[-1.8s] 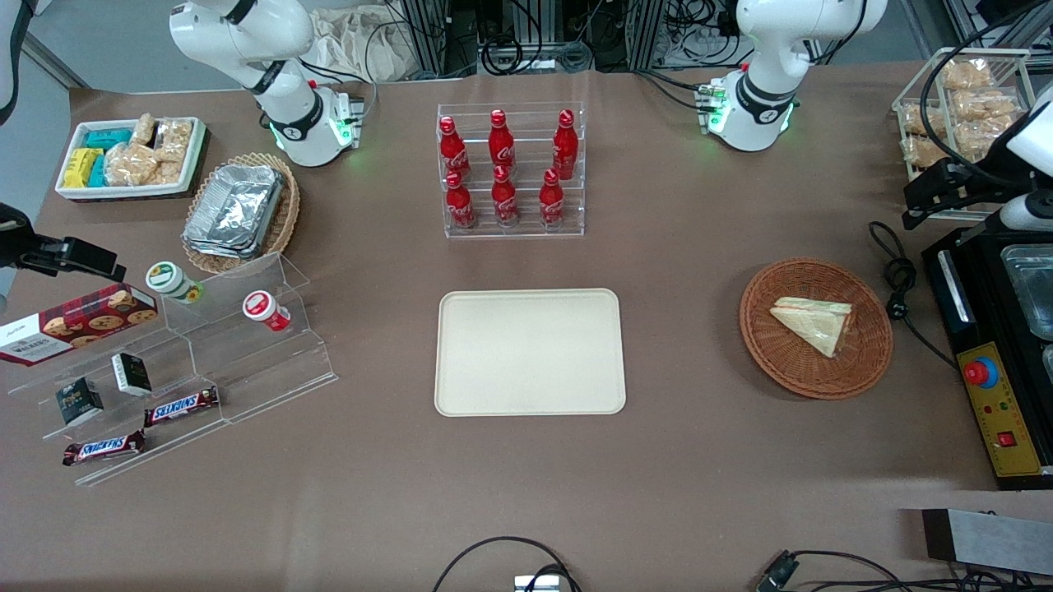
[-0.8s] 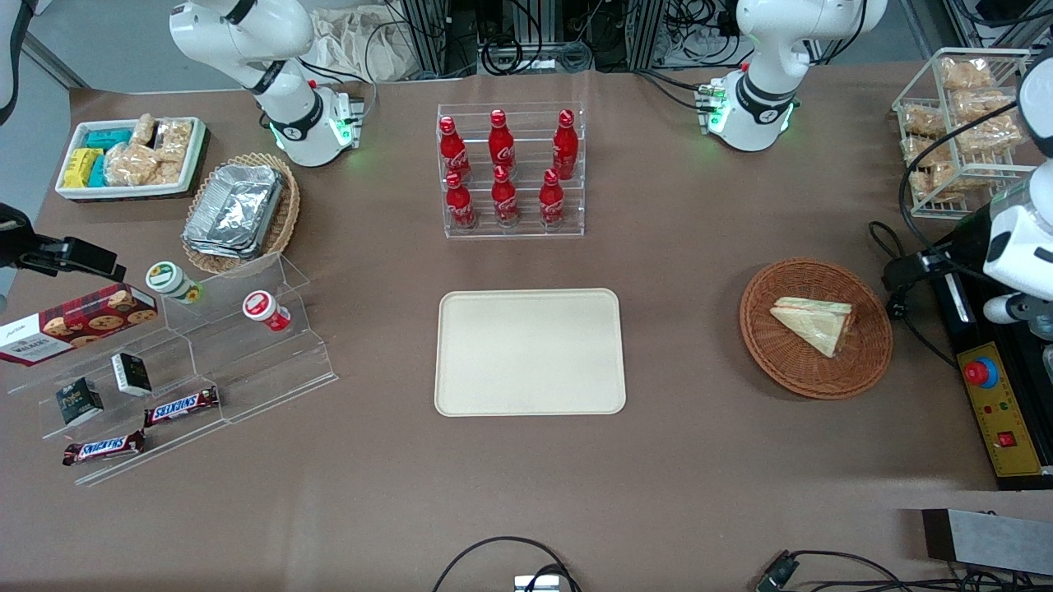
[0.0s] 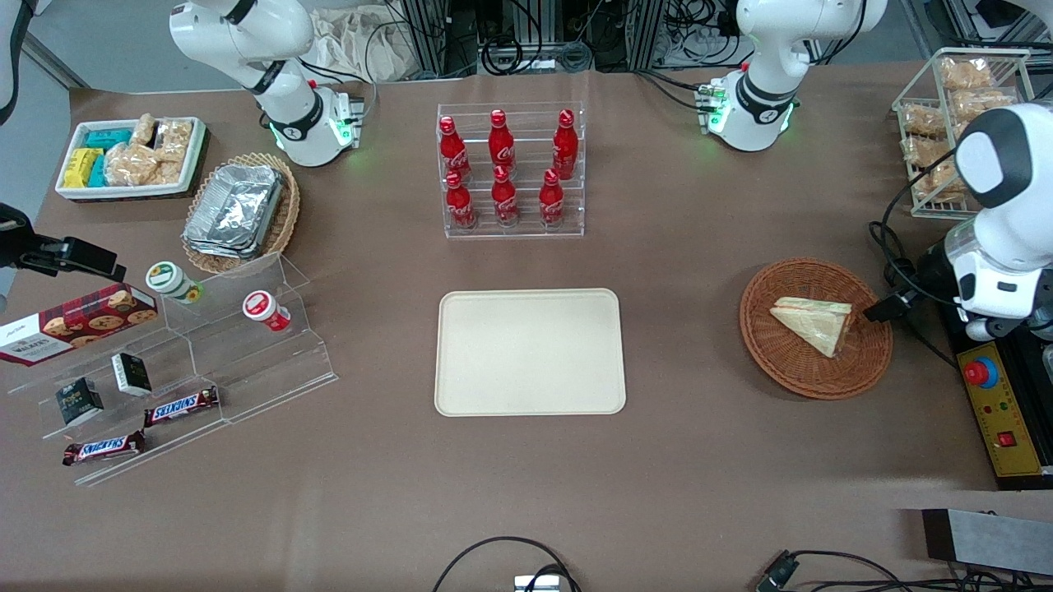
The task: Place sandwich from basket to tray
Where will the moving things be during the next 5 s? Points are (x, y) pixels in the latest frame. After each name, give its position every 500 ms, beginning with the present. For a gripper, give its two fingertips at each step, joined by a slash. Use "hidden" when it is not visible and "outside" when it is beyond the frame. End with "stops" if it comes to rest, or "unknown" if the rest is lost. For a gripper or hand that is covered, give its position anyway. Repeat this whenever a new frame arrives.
triangular wrapped sandwich: (814, 322) (814, 322) (814, 322) (814, 322) (814, 322) (814, 322) (814, 320) (809, 314) (797, 306) (766, 299) (711, 302)
gripper: (868, 316)/(904, 287) (847, 318)/(878, 290) (832, 320)/(861, 293) (827, 326)/(855, 300) (824, 332)/(852, 306) (822, 330)/(842, 311) (827, 325)/(833, 320) (834, 314)/(841, 308) (820, 300)/(831, 297) (779, 292)/(789, 292) (707, 290)/(719, 291)

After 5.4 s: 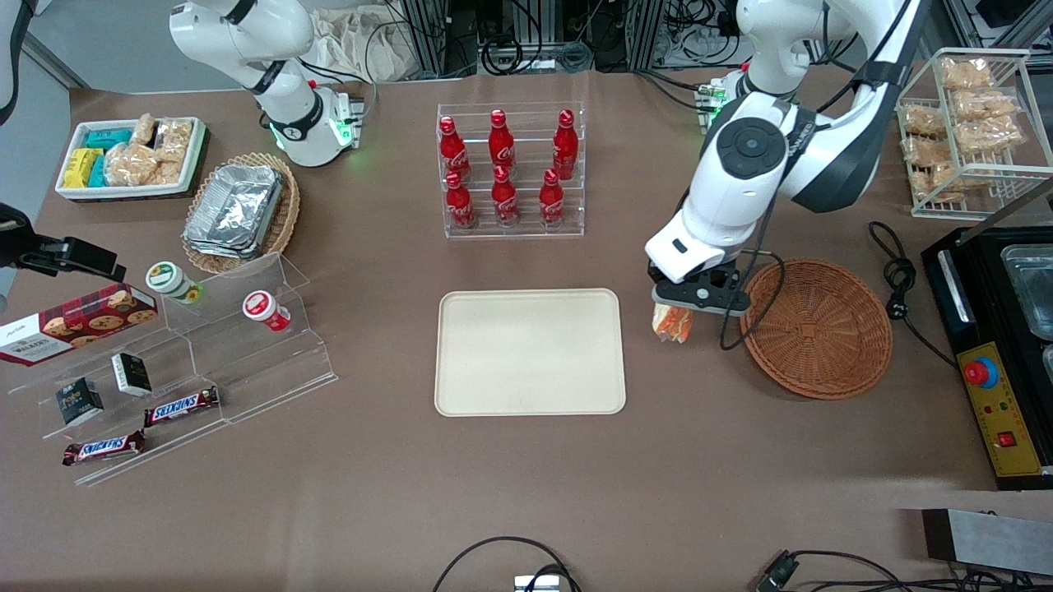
triangular wrapped sandwich: (673, 312) (638, 326) (603, 336) (585, 333) (584, 334) (584, 335) (584, 335) (584, 335) hidden hidden (584, 335)
gripper: (674, 299)/(687, 301) (622, 316)/(635, 316) (600, 329)/(611, 329) (578, 328)/(588, 328) (583, 335)/(593, 335) (579, 336)/(589, 336) (569, 337)/(599, 338) (562, 335)/(606, 338) (570, 344)/(615, 345) (624, 357)/(677, 347) (720, 359)/(781, 348)

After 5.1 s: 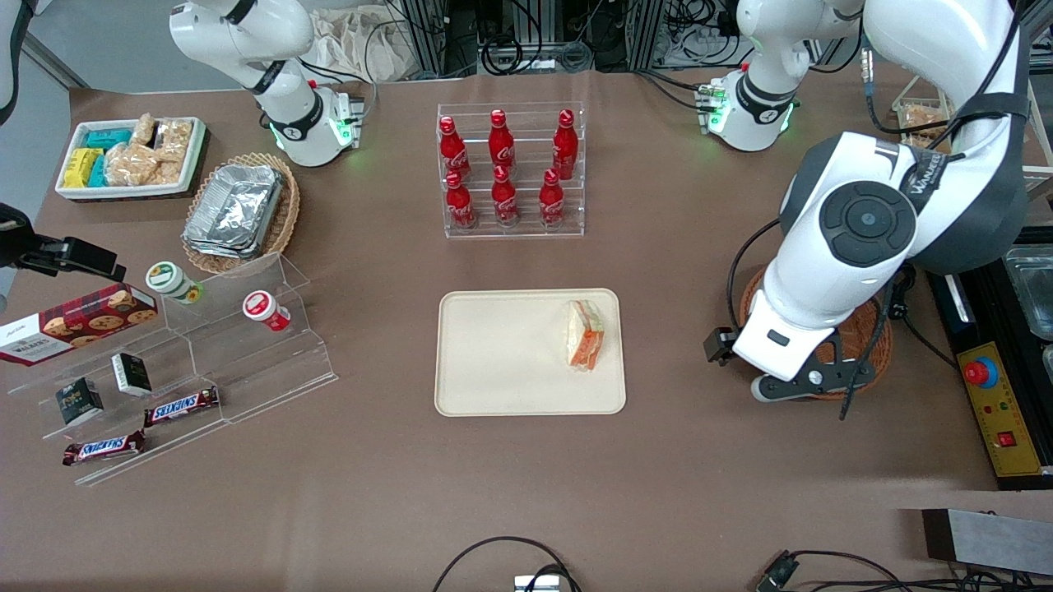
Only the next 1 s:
gripper: (723, 360)/(784, 349) (767, 351)/(832, 346) (874, 319)/(945, 314)

